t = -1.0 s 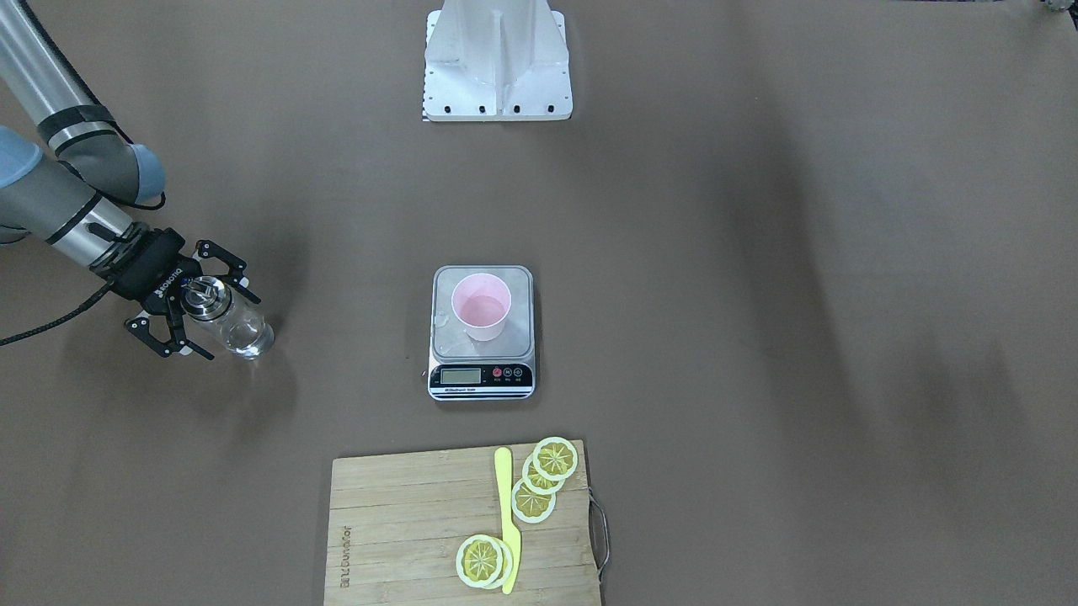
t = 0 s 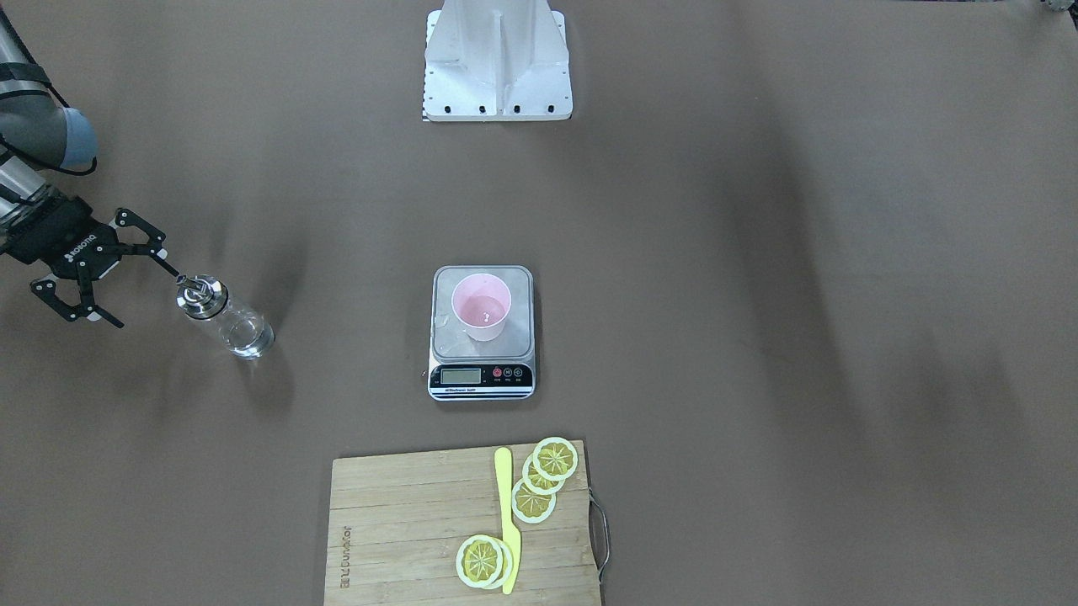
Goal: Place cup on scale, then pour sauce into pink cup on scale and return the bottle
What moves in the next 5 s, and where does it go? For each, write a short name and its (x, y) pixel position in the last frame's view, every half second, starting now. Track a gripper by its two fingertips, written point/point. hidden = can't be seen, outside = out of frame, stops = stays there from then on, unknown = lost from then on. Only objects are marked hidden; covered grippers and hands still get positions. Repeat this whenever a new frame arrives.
robot's right gripper: (174, 278)/(123, 325) (84, 294)/(21, 328) outside outside outside outside outside outside stops

